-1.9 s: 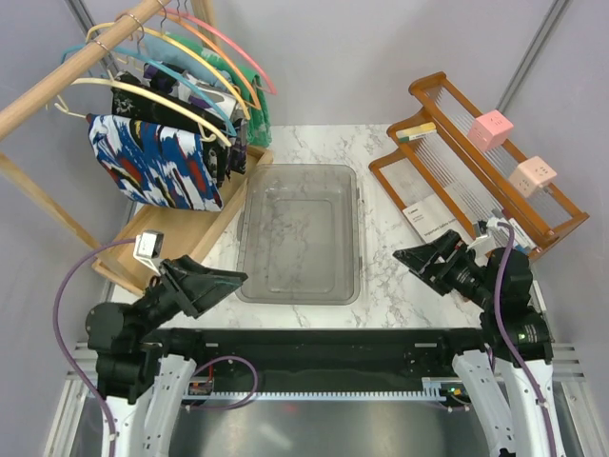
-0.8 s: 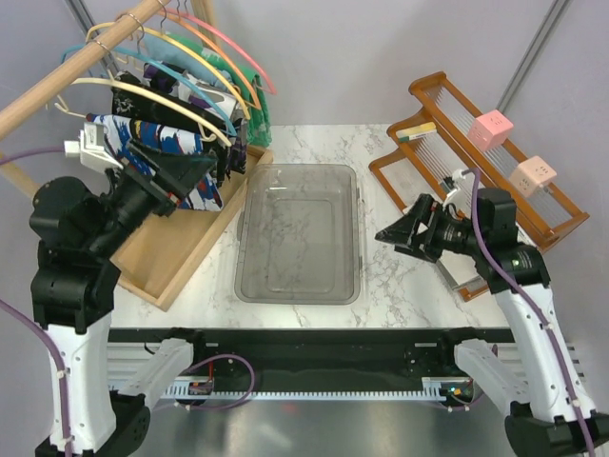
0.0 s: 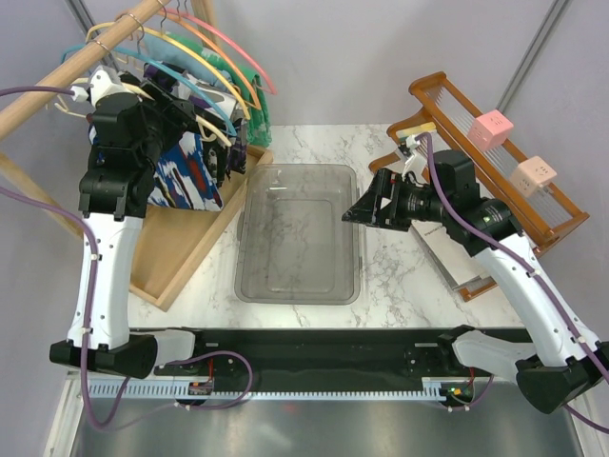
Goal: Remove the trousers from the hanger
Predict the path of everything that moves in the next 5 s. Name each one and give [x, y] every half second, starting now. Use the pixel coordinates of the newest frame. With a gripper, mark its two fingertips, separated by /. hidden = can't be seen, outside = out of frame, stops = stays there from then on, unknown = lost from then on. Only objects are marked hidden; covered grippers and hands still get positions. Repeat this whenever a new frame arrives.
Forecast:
blue patterned trousers: [155, 162] [155, 162] [134, 152] [131, 154] [140, 159] [153, 179] [166, 203] [226, 246] [224, 264] [241, 276] [263, 251]
cream plastic hanger: [141, 105] [141, 105] [127, 93] [126, 93] [130, 93] [145, 124] [163, 166] [210, 219] [220, 244] [228, 250] [256, 235]
robot's left gripper: [169, 125]/[189, 104] [174, 110]/[184, 100] [178, 104]/[178, 104] [174, 106]/[174, 106] [173, 101]/[173, 101] [175, 129]/[175, 129] [191, 177]/[191, 177] [228, 233]/[228, 233] [230, 262]/[230, 262] [234, 273]/[234, 273] [237, 262]/[238, 264]
robot's right gripper: [345, 217]/[367, 222] [344, 212]/[366, 216] [341, 204]/[364, 207] [338, 202]/[362, 205] [338, 202]/[362, 205] [339, 204]/[362, 207] [328, 224]/[350, 223] [256, 257]/[279, 251] [223, 227]/[240, 227] [203, 237]/[212, 237] [228, 230]/[228, 230]

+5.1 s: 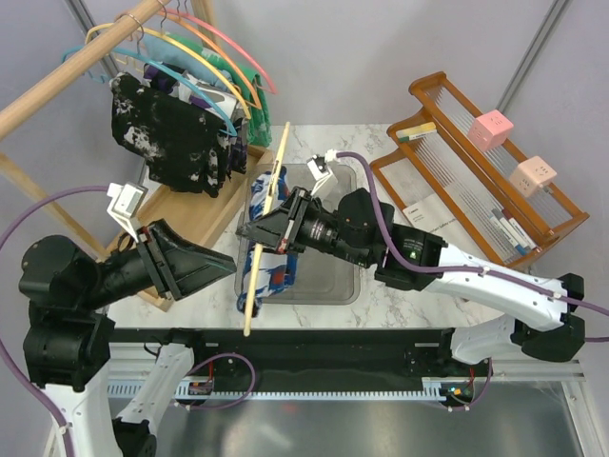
blue patterned trousers: [268, 240] [314, 230] [327, 211] [355, 228] [338, 227] [361, 241] [347, 235] [345, 231] [353, 235] [347, 222] [345, 210]
cream plastic hanger: [265, 229] [312, 210] [336, 182] [360, 184] [366, 191] [367, 192] [367, 192] [368, 191] [371, 192] [377, 200] [375, 213]
robot's left gripper: [233, 257]/[235, 263] [210, 234]/[221, 242] [226, 216]/[237, 219] [268, 213]/[282, 223] [290, 222]/[301, 242] [318, 227]/[327, 247] [325, 226]/[333, 240] [328, 221]/[336, 231] [335, 217]/[335, 217] [327, 199]/[327, 199] [327, 157]/[327, 157]
robot's right gripper: [241, 228]/[241, 229] [287, 203]/[287, 203] [315, 150]/[315, 150] [355, 163]/[355, 164] [360, 161]/[360, 161] [364, 158]/[364, 159] [366, 161]/[366, 162] [366, 159]/[366, 160] [370, 160]/[370, 161] [382, 167]/[382, 167] [376, 183]/[376, 184]

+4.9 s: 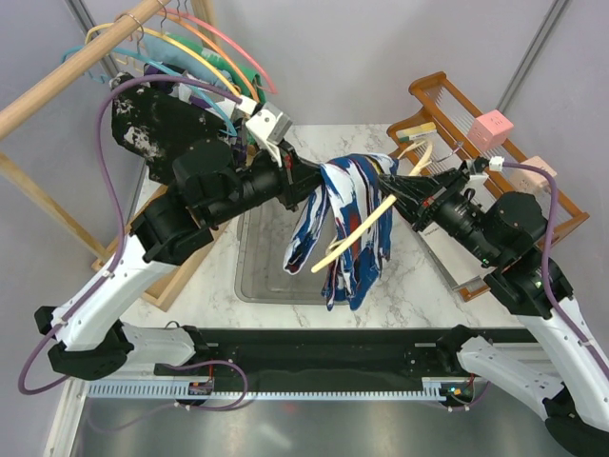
blue patterned trousers: [345, 221] [344, 181] [278, 155] [271, 207] [285, 237] [309, 249] stops
cream plastic hanger: [377, 207] [371, 229] [369, 248] [369, 227] [372, 224] [381, 228] [377, 234] [373, 240] [370, 242] [367, 238] [365, 232]
robot's left gripper: [329, 170]/[329, 170] [316, 117]/[316, 117] [276, 83]/[276, 83] [264, 154]/[264, 154] [294, 191]/[294, 191] [337, 226]/[337, 226] [307, 223]/[330, 234] [284, 252]/[287, 267] [319, 276]/[320, 282] [353, 280]/[358, 286] [366, 278]/[372, 283]
robot's right gripper: [379, 179]/[379, 179] [365, 205]/[365, 205] [363, 225]/[363, 225] [358, 200]/[358, 200] [361, 205]/[361, 206] [370, 211]/[370, 211] [370, 219]/[370, 219] [362, 230]/[362, 231] [353, 236]/[353, 236] [349, 231]/[349, 231] [348, 227]/[348, 227]

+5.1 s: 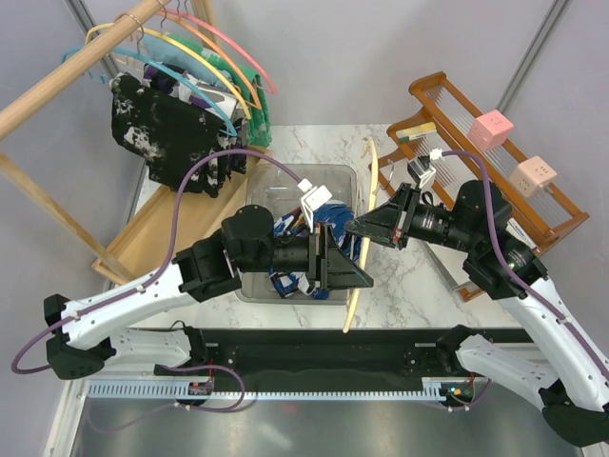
cream plastic hanger: [364, 232] [365, 233] [322, 238] [274, 235] [225, 232] [191, 184] [149, 141] [130, 123] [131, 120] [135, 121] [132, 127]
robot's left gripper: [367, 278]/[373, 282] [373, 282]/[373, 282] [341, 279]/[341, 279] [303, 281]/[303, 281] [258, 276]/[258, 276] [255, 217]/[255, 217] [220, 157]/[220, 157] [192, 120]/[192, 120] [175, 105]/[175, 105] [180, 112]/[180, 108] [176, 147]/[181, 129]
robot's right gripper: [347, 226]/[347, 226] [349, 228]/[349, 229] [358, 223]/[368, 235] [375, 224]/[391, 236] [368, 224]/[387, 237] [359, 224]/[380, 237] [355, 226]/[376, 239] [351, 223]/[373, 236] [352, 223]/[374, 236] [356, 222]/[377, 235] [357, 235]/[378, 249]

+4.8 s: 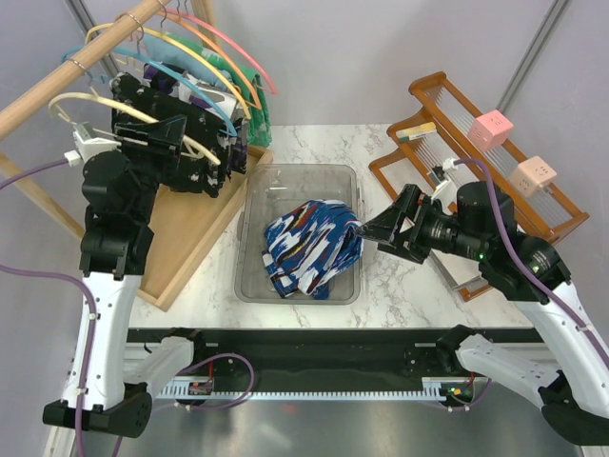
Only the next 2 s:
cream plastic hanger: [133, 123] [130, 131] [128, 138] [127, 140] [125, 142]
robot's left gripper: [180, 134]/[182, 117] [172, 171]/[180, 154] [200, 237]/[208, 227] [245, 286]/[245, 278] [262, 273]/[249, 268]
robot's right gripper: [358, 231]/[379, 244] [359, 243]/[381, 257] [358, 256]/[381, 271] [378, 277]/[392, 292] [369, 301]/[384, 315]

